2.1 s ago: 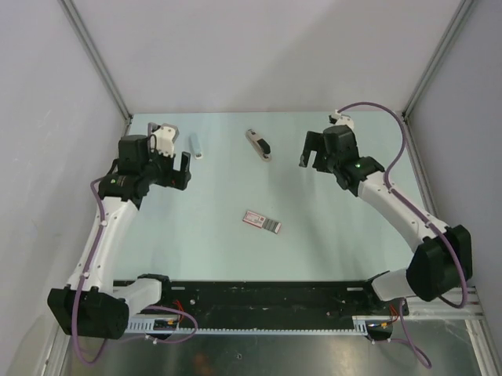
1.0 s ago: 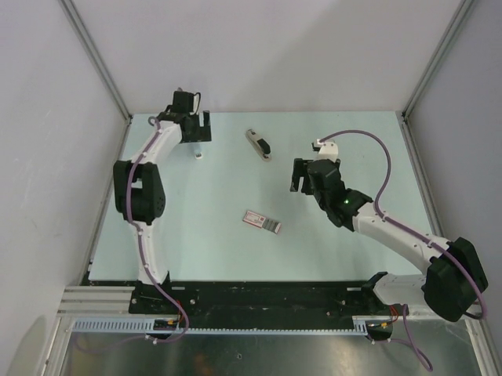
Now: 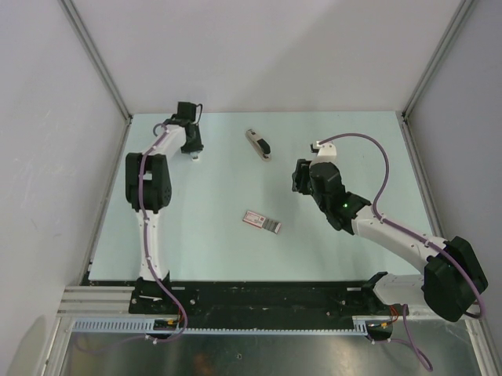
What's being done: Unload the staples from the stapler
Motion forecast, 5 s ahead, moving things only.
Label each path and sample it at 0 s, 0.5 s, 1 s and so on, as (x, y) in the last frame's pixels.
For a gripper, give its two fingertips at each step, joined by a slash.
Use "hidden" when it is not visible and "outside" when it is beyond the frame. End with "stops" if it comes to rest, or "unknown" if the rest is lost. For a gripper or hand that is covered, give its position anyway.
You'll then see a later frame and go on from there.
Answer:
light blue stapler: (194, 148) (195, 191) (206, 211) (206, 211) (206, 211) hidden hidden hidden (202, 192) (196, 189) (195, 190)
robot's left gripper: (192, 153)/(198, 152) (189, 204)/(196, 204) (196, 209)/(208, 209) (177, 181)/(201, 178) (140, 179)/(167, 176) (143, 192)/(168, 189) (143, 195)/(168, 192) (155, 198)/(178, 198) (175, 204)/(194, 208) (187, 209)/(200, 214) (189, 210)/(195, 212)
robot's right gripper: (293, 175)/(307, 174) (284, 185)/(296, 183) (276, 193)/(288, 191) (237, 197)/(260, 192) (199, 207)/(219, 202) (198, 209)/(216, 206) (205, 211)/(213, 209) (204, 209)/(212, 208) (205, 188)/(212, 190) (196, 191)/(202, 194) (193, 195)/(199, 198)

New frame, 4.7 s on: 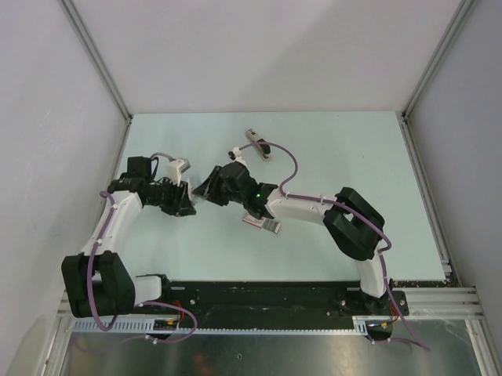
light blue stapler: (195, 190) (195, 190) (194, 191) (190, 194) (194, 199) (198, 206) (203, 202) (202, 187) hidden hidden hidden
robot's left gripper: (191, 210)/(196, 212) (188, 210)/(194, 213) (185, 208)/(185, 208) (178, 209)/(178, 209) (172, 208)/(172, 208) (172, 208)/(172, 208) (177, 207)/(178, 209) (188, 205)/(195, 216) (152, 171)/(178, 184) (136, 169)/(162, 172) (140, 175)/(165, 177)
robot's right gripper: (195, 192)/(201, 195) (191, 195)/(196, 198) (190, 200)/(195, 203) (192, 205)/(197, 207) (198, 211)/(203, 211) (204, 227)/(209, 225) (203, 224)/(208, 222) (207, 199)/(213, 199) (209, 207)/(215, 205) (209, 205)/(216, 203) (203, 209)/(216, 204)

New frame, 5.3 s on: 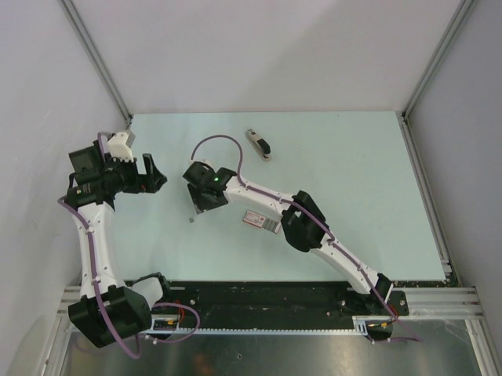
beige and black stapler: (259, 145) hidden (259, 145) (259, 145) (253, 147) (239, 151) (223, 150) (213, 170) (213, 165) (221, 163) (230, 168)
robot's left gripper: (141, 177)/(165, 178) (143, 176)/(167, 178) (154, 174)/(177, 179) (160, 177)/(182, 181) (166, 176)/(187, 181) (174, 180)/(194, 187) (194, 190)/(209, 197) (205, 189)/(218, 199) (210, 192)/(218, 199) (213, 194)/(214, 194) (216, 196)/(217, 196)
robot's right gripper: (202, 210)/(217, 205) (228, 149)/(253, 144) (260, 141)/(281, 136) (253, 148)/(270, 143) (256, 149)/(263, 147) (234, 166)/(240, 164) (223, 153)/(230, 154) (213, 174)/(219, 177) (210, 172)/(216, 175) (212, 176)/(218, 178) (228, 183)/(233, 185)

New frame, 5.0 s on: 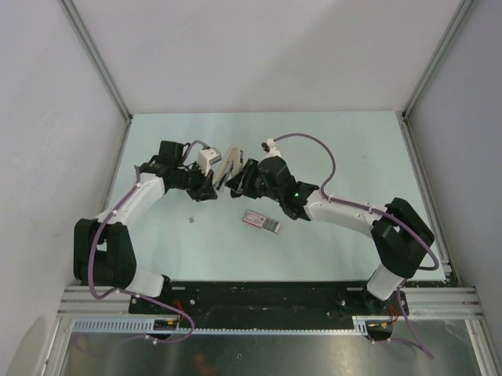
beige and black stapler: (231, 168) (244, 166) (250, 167) (257, 176) (267, 193) (256, 191) (242, 173) (237, 167) (235, 160) (236, 162) (237, 167)
robot's left gripper: (216, 196)/(217, 196) (218, 184)/(219, 185) (212, 182)/(213, 183) (215, 182)/(215, 182) (222, 164)/(224, 168) (218, 177)/(235, 187) (231, 193)/(245, 198) (237, 195)/(245, 197) (233, 193)/(233, 193) (224, 190)/(224, 191) (216, 192)/(217, 193)
robot's right gripper: (228, 183)/(234, 185) (245, 184)/(250, 184) (252, 193)/(257, 191) (266, 185)/(271, 184) (264, 183)/(269, 182) (256, 176)/(263, 177) (242, 158)/(249, 159) (238, 157)/(245, 158) (238, 155)/(245, 157) (240, 169)/(247, 171) (244, 178)/(250, 179)

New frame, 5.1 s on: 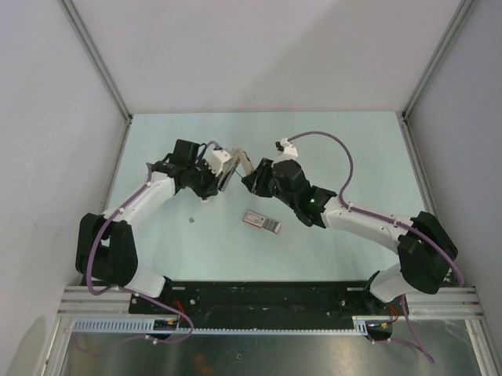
beige and black stapler: (238, 168) (244, 171) (249, 177) (249, 180) (248, 186) (246, 191) (249, 190) (263, 182) (262, 194) hidden hidden
red and white staple box: (261, 222) (261, 222) (261, 222) (261, 222) (261, 222) (261, 222) (261, 222) (261, 222) (271, 238) (275, 244) (275, 244)
robot's left gripper: (216, 191)/(217, 192) (216, 188)/(217, 189) (212, 181)/(212, 183) (210, 176)/(211, 178) (210, 175)/(210, 178) (207, 174)/(207, 177) (209, 174)/(209, 176) (228, 173)/(228, 176) (238, 174)/(238, 174) (230, 168)/(230, 168) (210, 167)/(210, 167)
robot's right gripper: (245, 179)/(252, 180) (256, 186)/(262, 186) (259, 196)/(265, 196) (260, 202)/(267, 201) (261, 208)/(268, 207) (262, 218)/(270, 215) (262, 217)/(271, 215) (265, 202)/(273, 202) (263, 188)/(269, 189) (263, 162)/(270, 162) (256, 138)/(263, 137)

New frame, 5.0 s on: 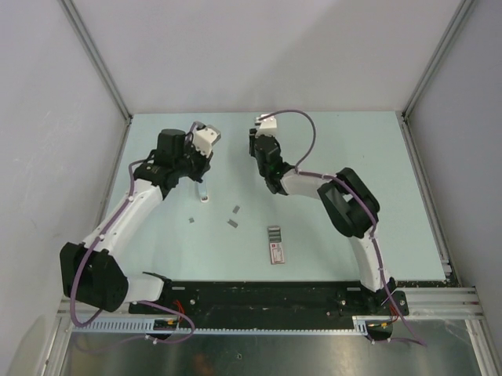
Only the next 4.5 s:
red and white staple box: (275, 244) (275, 244) (275, 244) (275, 244) (275, 244) (275, 244) (275, 244) (268, 243) (264, 239) (262, 237)
robot's left gripper: (210, 167)/(210, 167) (205, 171)/(205, 171) (199, 170)/(199, 170) (194, 173)/(194, 173) (194, 175)/(194, 175) (193, 175)/(193, 175) (191, 173)/(191, 173) stops
robot's right gripper: (254, 136)/(261, 136) (252, 152)/(259, 151) (259, 172)/(270, 171) (272, 191)/(292, 188) (295, 235)/(298, 235) (293, 256)/(294, 256) (285, 258)/(286, 257) (272, 259)/(273, 258) (262, 252)/(262, 252) (260, 248)/(260, 248)

